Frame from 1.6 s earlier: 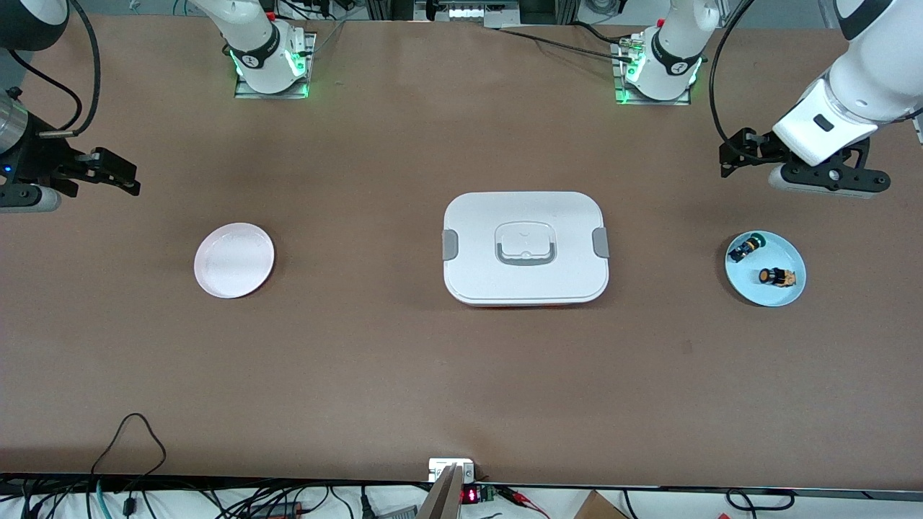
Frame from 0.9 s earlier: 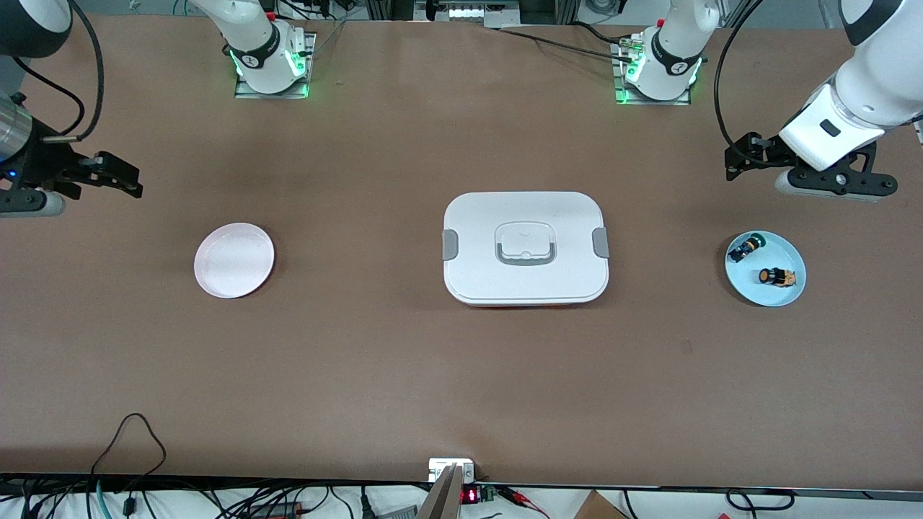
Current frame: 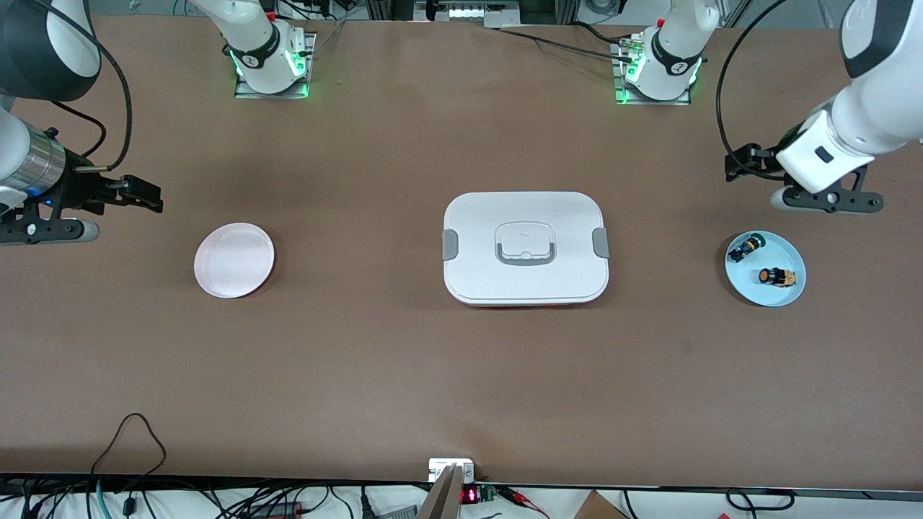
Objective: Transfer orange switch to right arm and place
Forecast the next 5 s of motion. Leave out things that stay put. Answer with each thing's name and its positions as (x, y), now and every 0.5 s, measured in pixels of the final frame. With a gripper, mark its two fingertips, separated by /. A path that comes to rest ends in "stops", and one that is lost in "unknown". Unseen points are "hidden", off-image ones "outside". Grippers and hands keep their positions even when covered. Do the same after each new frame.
orange and black switch: (777, 277) (777, 277) (777, 277) (777, 277) (777, 277) (777, 277) (777, 277) (777, 277) (777, 277) (780, 271) (749, 268)
robot's left gripper: (729, 176)/(782, 180) (765, 209)/(814, 209) (792, 253)/(837, 253) (778, 264)/(819, 267) (766, 267)/(803, 271) (763, 275)/(800, 284) (761, 277)/(798, 288) (764, 278)/(794, 287) (762, 277)/(789, 287) (764, 267)/(789, 282) (738, 262)/(754, 288)
robot's right gripper: (104, 208)/(159, 206) (104, 208)/(159, 206) (105, 208)/(160, 206) (107, 207)/(162, 204) (108, 205)/(163, 203) (130, 201)/(182, 196) (192, 197)/(239, 185) (218, 198)/(261, 185) (223, 204)/(265, 192) (264, 198)/(298, 184) (328, 196)/(340, 184)

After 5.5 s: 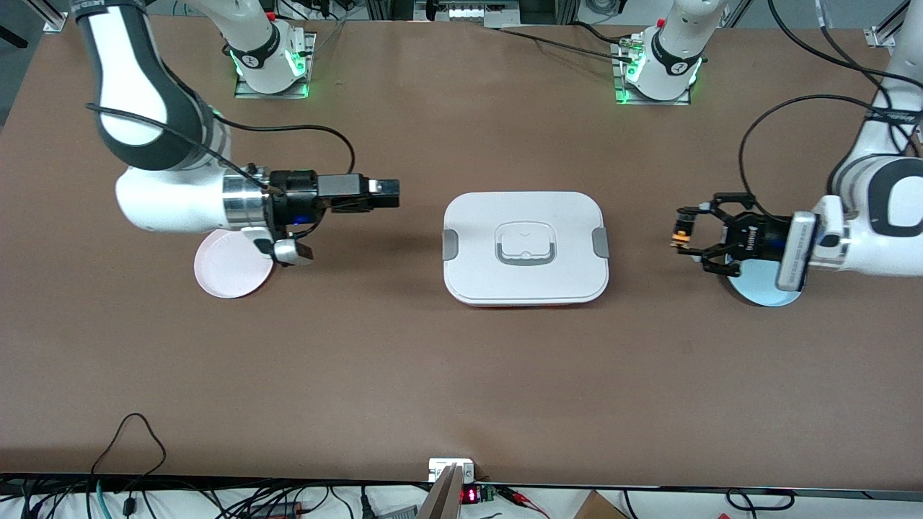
orange and black switch: (682, 229) (574, 210) (523, 209) (515, 210) stops
robot's left gripper: (684, 212)/(679, 248) (579, 184)/(569, 226) (523, 184)/(516, 226) (512, 187)/(506, 229) (512, 187)/(506, 230) (512, 187)/(506, 230) (512, 187)/(506, 230) (512, 188)/(506, 230) (512, 188)/(507, 231) (516, 178)/(508, 233) (524, 178)/(515, 233)
robot's right gripper: (400, 198)/(401, 187) (454, 197)/(457, 192) (480, 196)/(483, 197) (490, 204)/(493, 211) (497, 207)/(498, 217) (507, 207)/(510, 216) (521, 198)/(524, 208) (522, 207)/(523, 213) stops

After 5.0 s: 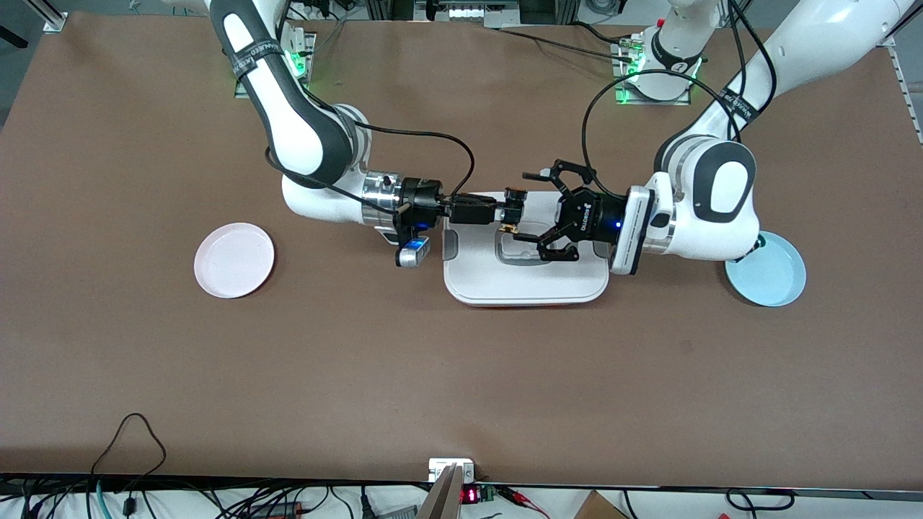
orange and black switch: (512, 211) (480, 216) (416, 215) (331, 211) hidden hidden hidden hidden hidden hidden (235, 259)
robot's left gripper: (523, 178)/(514, 233) (538, 158)/(529, 215) (587, 121)/(584, 175) (629, 127)/(650, 169) (667, 159)/(712, 182) (705, 191)/(760, 203) (725, 217)/(778, 219) (748, 176)/(805, 177) (749, 176)/(806, 179) stops
robot's right gripper: (522, 210)/(523, 214) (497, 217)/(499, 219) (422, 215)/(427, 213) (327, 211)/(337, 203) (254, 236)/(265, 219) (220, 266)/(227, 247) (216, 273)/(220, 255) (227, 269)/(229, 252) (232, 269)/(235, 253) (225, 281)/(232, 251) (192, 286)/(214, 249)

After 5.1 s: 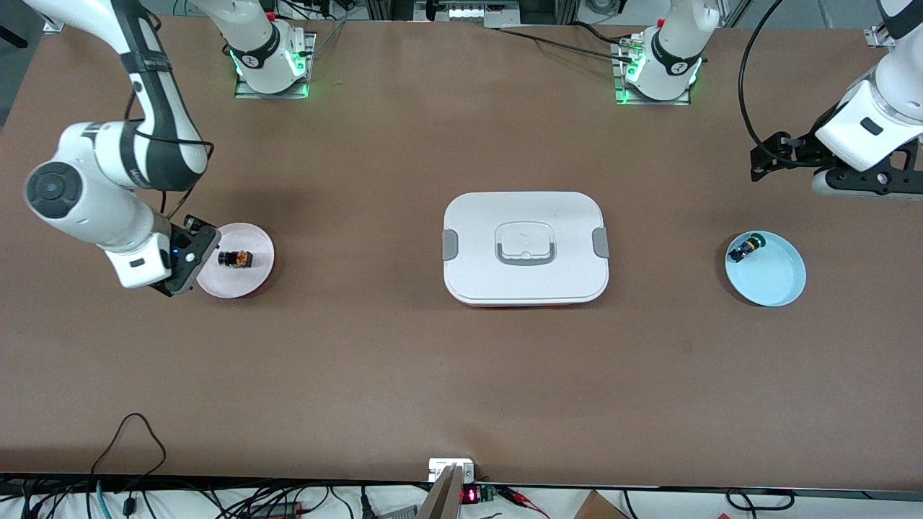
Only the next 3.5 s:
robot's right gripper: (187, 284)/(212, 247) (190, 258)/(230, 234) (179, 215)/(230, 209) (87, 215)/(145, 216) (99, 214)/(155, 213) (95, 201)/(152, 200) (84, 199)/(142, 198) unknown

